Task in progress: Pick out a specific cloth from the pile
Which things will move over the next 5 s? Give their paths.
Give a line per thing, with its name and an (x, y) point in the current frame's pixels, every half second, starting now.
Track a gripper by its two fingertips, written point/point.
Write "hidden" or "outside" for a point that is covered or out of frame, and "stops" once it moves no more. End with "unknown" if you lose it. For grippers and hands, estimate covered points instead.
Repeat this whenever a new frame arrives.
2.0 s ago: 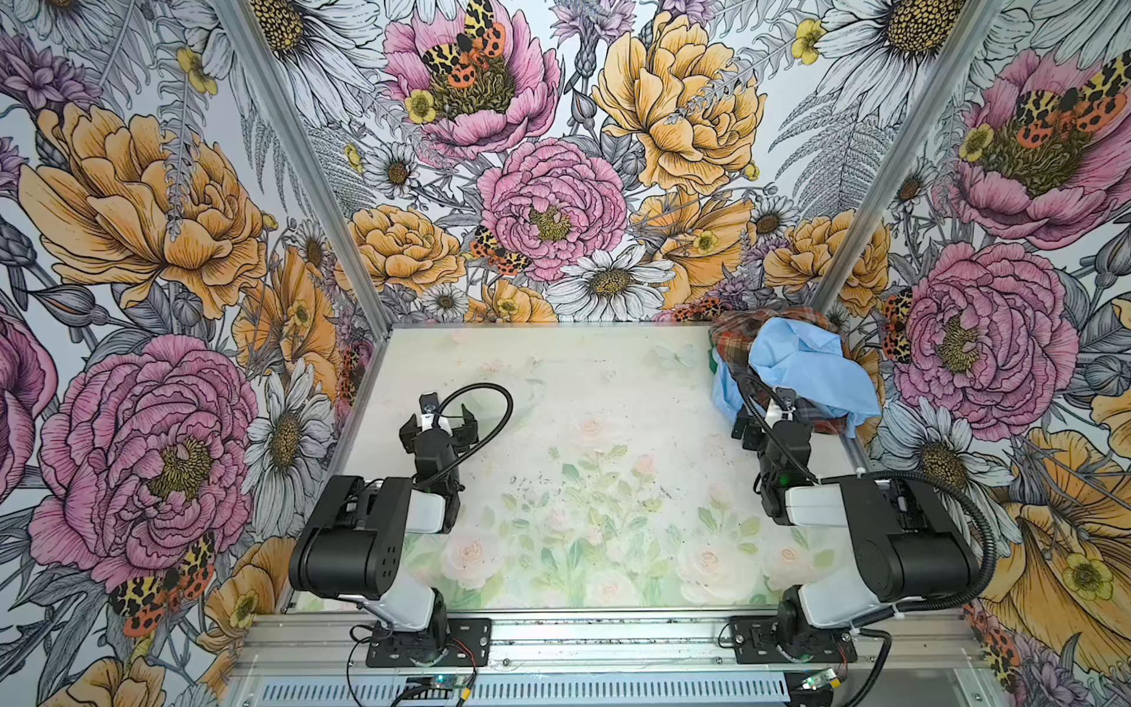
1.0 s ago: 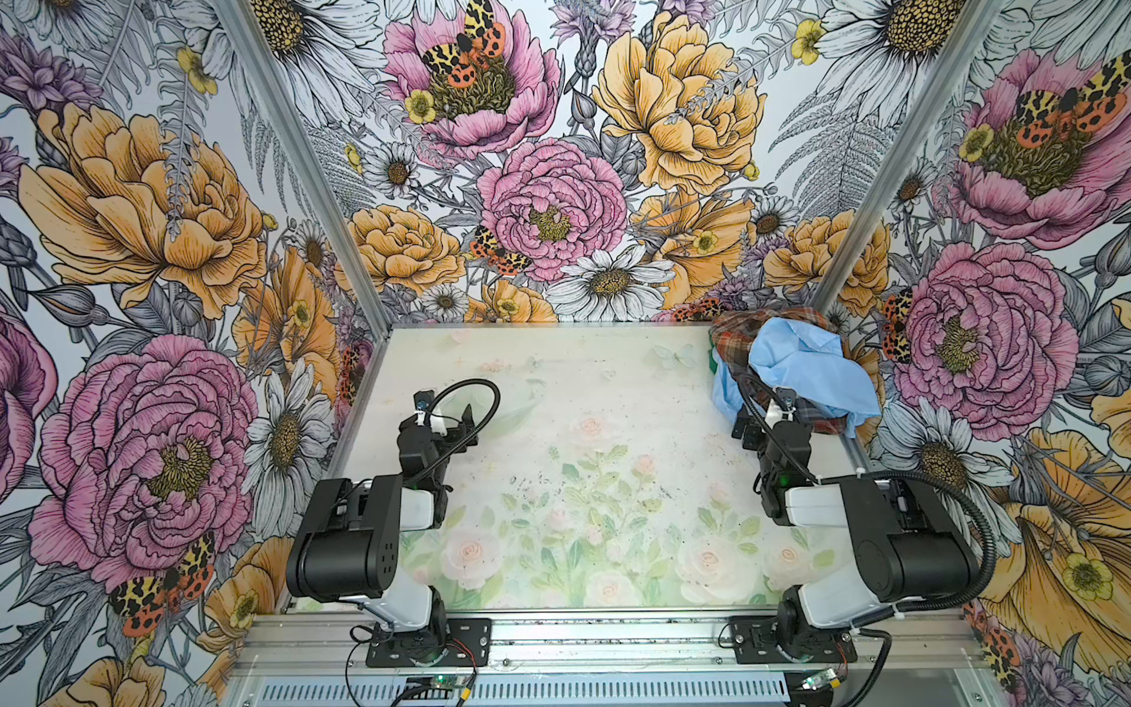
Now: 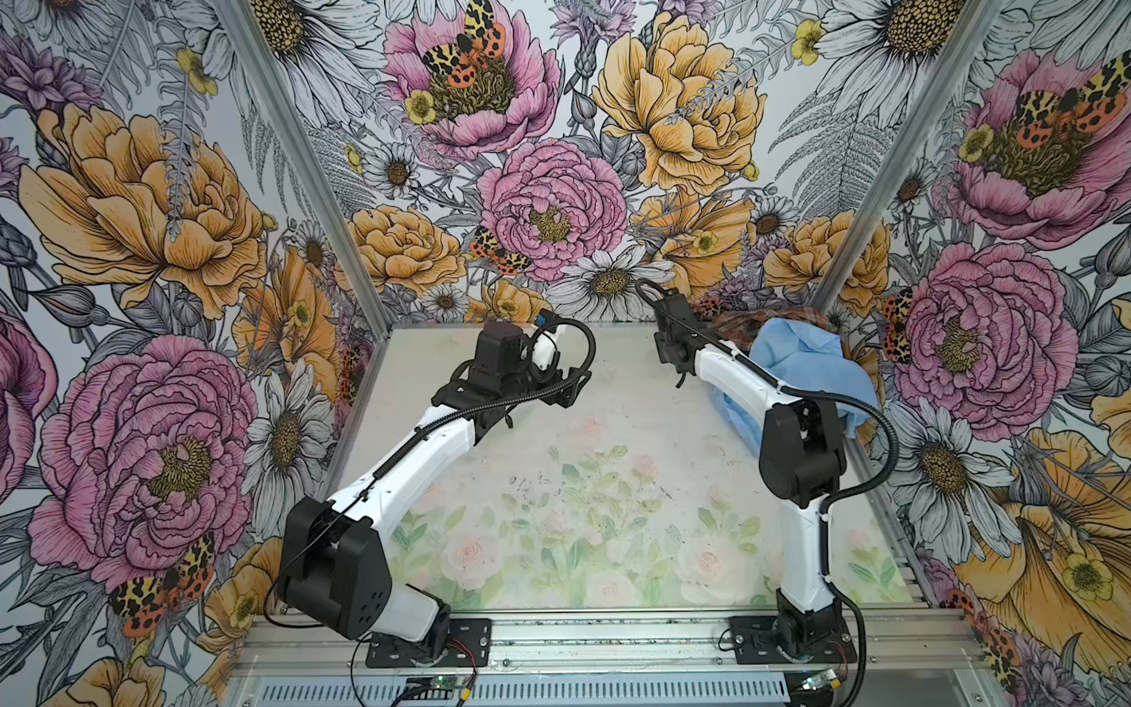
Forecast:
green cloth: hidden hidden hidden hidden hidden (719, 343) (749, 234) (704, 304) (558, 427) stops
left gripper: (553, 380)/(588, 375) (545, 377)/(580, 371) (541, 373)/(578, 366) (543, 373)/(580, 366) (544, 373)/(581, 368) (548, 375)/(585, 371) (549, 375)/(588, 370) (520, 382)/(557, 375) (480, 420)/(514, 416) (517, 406)/(543, 402) (530, 415)/(552, 417)
right gripper: (663, 359)/(682, 362) (663, 371)/(683, 363) (669, 365)/(690, 357) (682, 362)/(702, 353) (685, 362)/(702, 355) (707, 321)/(715, 321) (783, 178)/(790, 171) (700, 193)/(706, 189) (575, 382)/(580, 393) (618, 430)/(629, 457) (644, 460)/(657, 490)

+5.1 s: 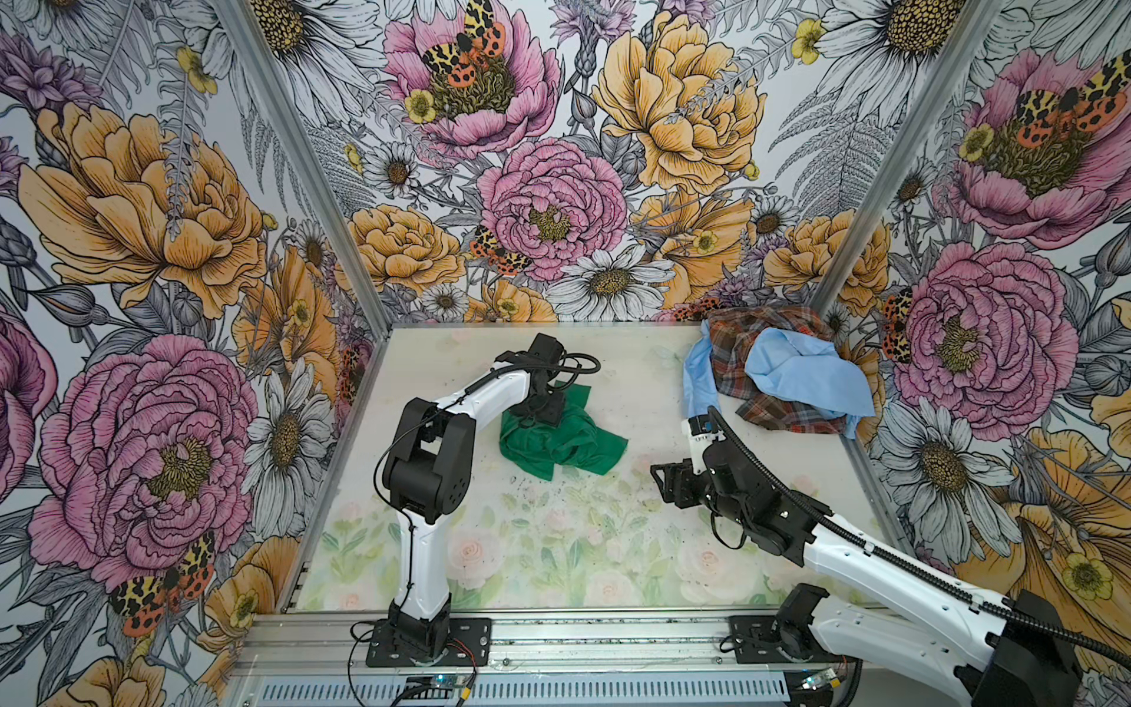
green cloth: (557, 431) (537, 404) (485, 349) (474, 356) (495, 394) (492, 419) stops
left gripper: (534, 417)/(555, 421) (519, 370)/(526, 372) (482, 306)/(489, 308) (471, 325)/(478, 326) (486, 385)/(493, 385) (477, 412)/(484, 412) (471, 411)/(493, 412) (464, 431)/(495, 410) (462, 442)/(492, 420) (468, 433)/(492, 428) (481, 424)/(489, 424)
right gripper: (650, 468)/(664, 498) (652, 457)/(666, 491) (649, 450)/(663, 486) (649, 449)/(663, 486) (649, 451)/(663, 486) (645, 448)/(660, 483) (647, 445)/(661, 481) (645, 448)/(660, 483) (645, 450)/(661, 486) stops

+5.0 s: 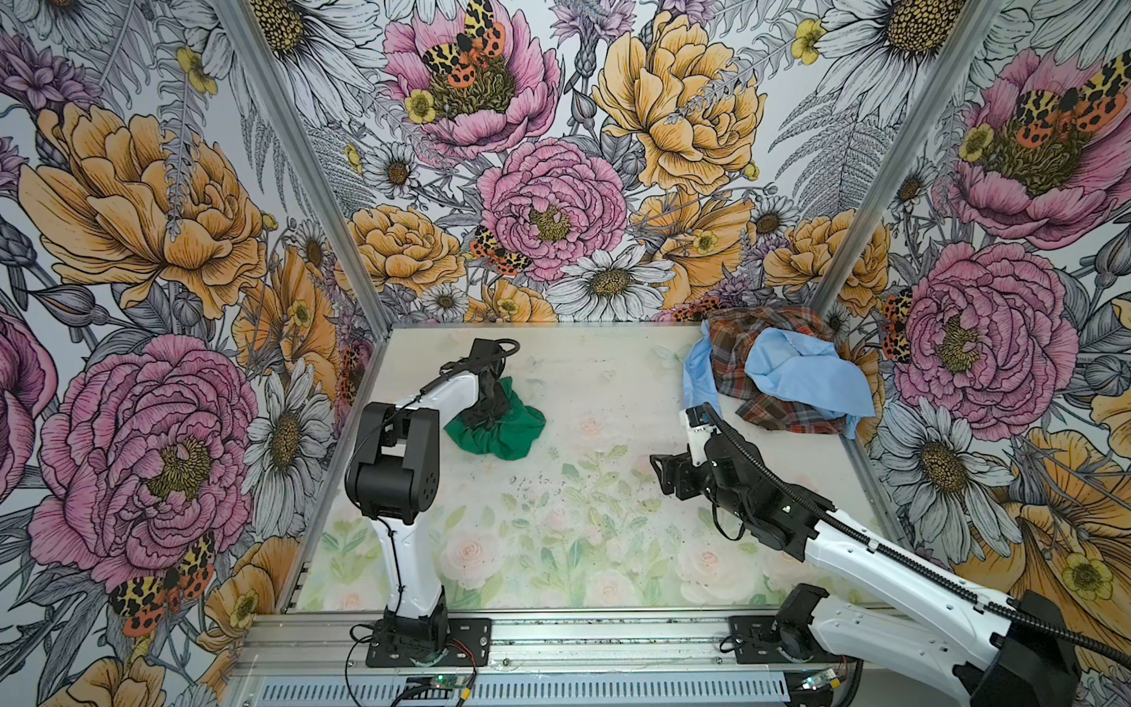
green cloth: (495, 422) (454, 379) (453, 364) (484, 374) (479, 403) (462, 404) (484, 370) (485, 387) (476, 421) (473, 418) (460, 392)
left gripper: (481, 424)/(489, 424) (474, 357)/(480, 358) (472, 336)/(477, 340) (499, 355)/(504, 358) (473, 392)/(481, 391) (459, 384)/(468, 383) (479, 342)/(488, 340) (477, 365)/(485, 364) (475, 405)/(482, 405) (471, 405)/(480, 405) (453, 377)/(467, 375)

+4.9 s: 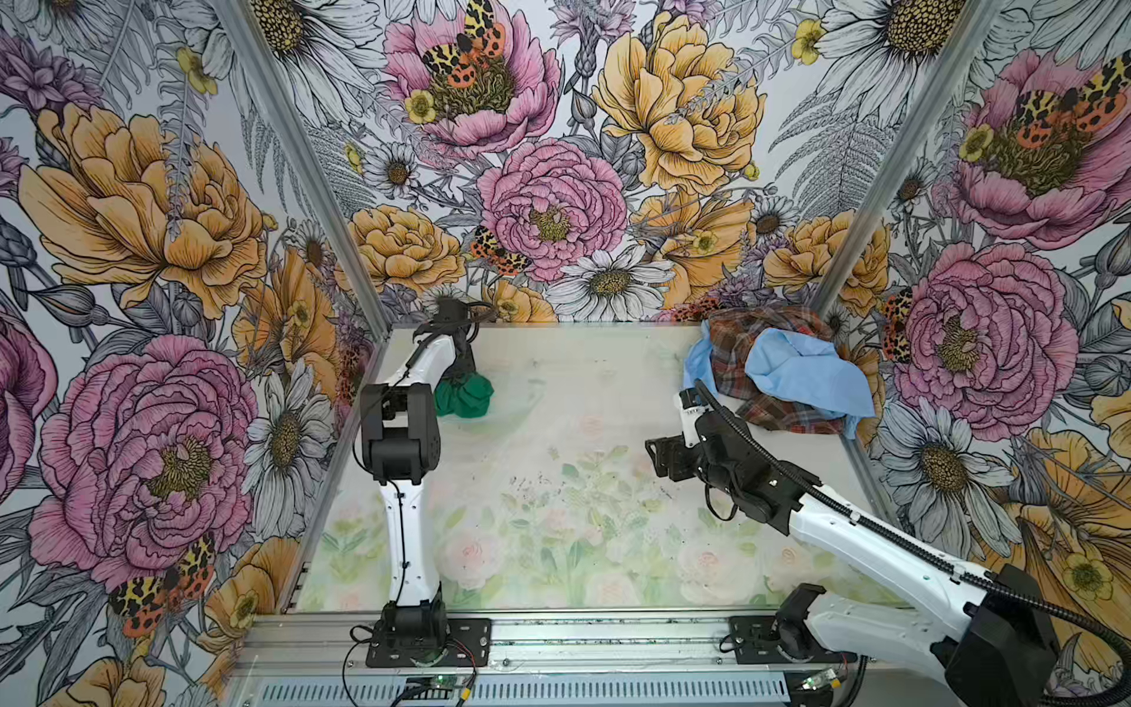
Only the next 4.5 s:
green cloth: (461, 392) (458, 392) (458, 385) (459, 381) (459, 375) (476, 363) stops
left gripper: (454, 378)/(465, 376) (448, 375)/(472, 371) (441, 400)/(468, 381) (443, 397)/(464, 384) (453, 379)/(468, 374) (477, 368)/(491, 360) (470, 371)/(488, 364) (461, 350)/(486, 346) (392, 426)/(452, 408) (404, 430)/(460, 419)
right gripper: (645, 442)/(659, 474) (644, 437)/(658, 471) (645, 437)/(659, 472) (650, 437)/(664, 472) (658, 439)/(670, 473) (662, 439)/(674, 474) (663, 438)/(675, 474) (661, 438)/(673, 474) (709, 417)/(712, 447) (738, 445)/(752, 428)

